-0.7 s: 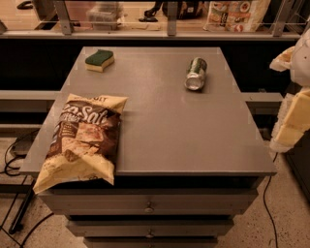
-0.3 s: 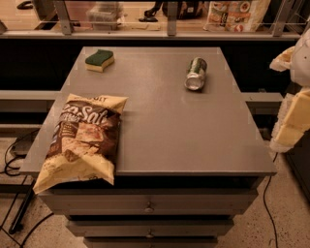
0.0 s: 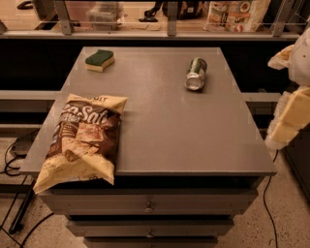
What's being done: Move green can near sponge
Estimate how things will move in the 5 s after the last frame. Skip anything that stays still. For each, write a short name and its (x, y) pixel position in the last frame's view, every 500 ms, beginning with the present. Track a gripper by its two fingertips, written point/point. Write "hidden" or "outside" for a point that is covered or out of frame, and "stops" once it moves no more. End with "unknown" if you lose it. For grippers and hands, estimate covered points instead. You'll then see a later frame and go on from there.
green can: (196, 74) (196, 74) (196, 74) (196, 74) (196, 74) (196, 74) (196, 74) (196, 74) (196, 74) (193, 73) (182, 70)
robot gripper: (273, 144)/(270, 64) (249, 124)/(257, 51) (237, 109)/(250, 46) (230, 100)/(248, 44) (220, 93)/(245, 44) (208, 88)/(239, 47) (195, 87)/(230, 53) (188, 86)/(222, 58) (182, 86)/(213, 63) (177, 84)/(202, 66) (175, 79)/(187, 67)

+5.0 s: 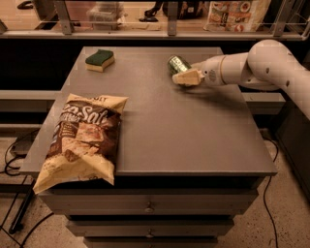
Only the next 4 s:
green can: (182, 70) (175, 68) (169, 65) (165, 65) (145, 62) (127, 57) (120, 57) (118, 60) (120, 63)
robot gripper: (175, 79)/(187, 67) (172, 74)/(182, 62) (168, 69)/(176, 58) (164, 69)/(173, 58) (146, 67)/(154, 55) (130, 62)/(137, 50) (122, 62)/(128, 49) (119, 66)/(128, 49) (119, 75)/(138, 46)

